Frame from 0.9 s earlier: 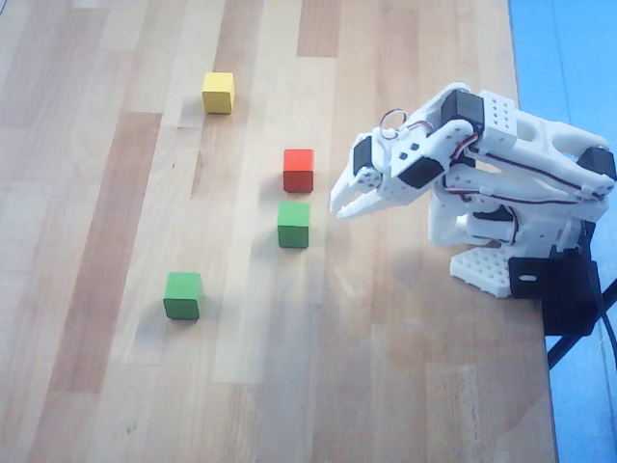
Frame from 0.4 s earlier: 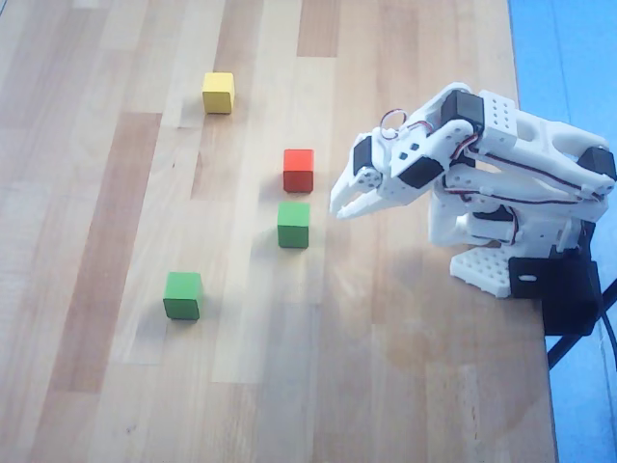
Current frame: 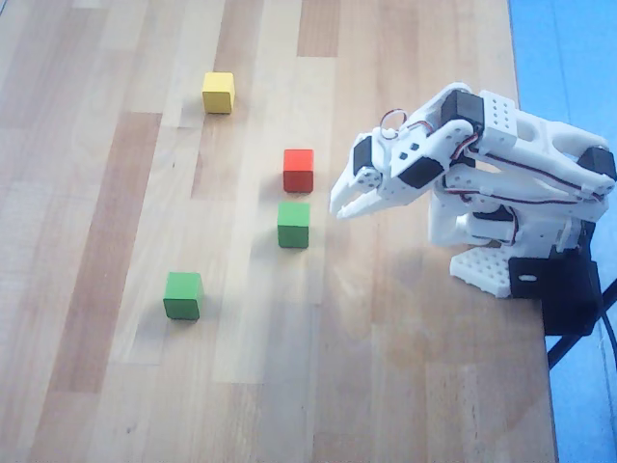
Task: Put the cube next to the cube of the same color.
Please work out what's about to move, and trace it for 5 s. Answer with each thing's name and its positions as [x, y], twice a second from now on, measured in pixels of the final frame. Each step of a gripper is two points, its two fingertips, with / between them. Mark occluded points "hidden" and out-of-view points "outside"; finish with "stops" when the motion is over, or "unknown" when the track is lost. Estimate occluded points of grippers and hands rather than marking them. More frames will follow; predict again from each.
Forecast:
green cube: [294, 225] [294, 225] [294, 225] [294, 225] [294, 225] [294, 225] [294, 225] [297, 223] [288, 192] [228, 187] [210, 229]
white robot gripper: [332, 212]/[338, 216] [332, 212]/[338, 216] [326, 202]/[334, 206] [321, 192]/[329, 196] [317, 187]/[327, 190] [283, 197]/[324, 199] [256, 221]/[319, 221] [275, 236]/[316, 234] [264, 203]/[308, 203] [202, 198]/[247, 201] [185, 241]/[229, 241]

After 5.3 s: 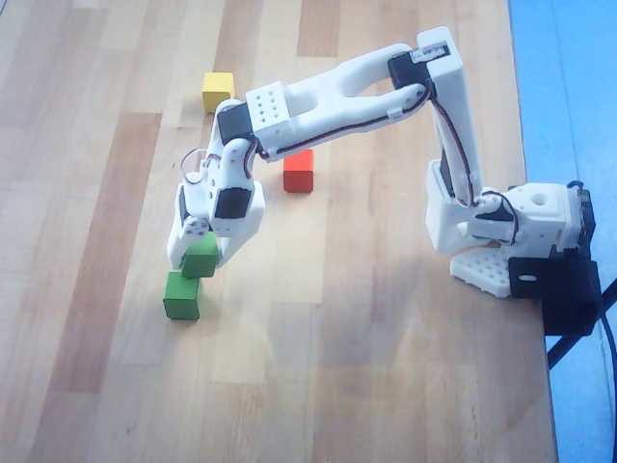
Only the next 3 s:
green cube: [200, 254] [193, 242] [196, 234] [199, 254] [187, 259] [181, 261] [180, 261]
white robot gripper: [174, 267]/[218, 265] [167, 255]/[209, 253] [171, 247]/[214, 246] [167, 263]/[218, 260] [137, 253]/[206, 256] [164, 193]/[228, 199] [266, 164]/[292, 170]

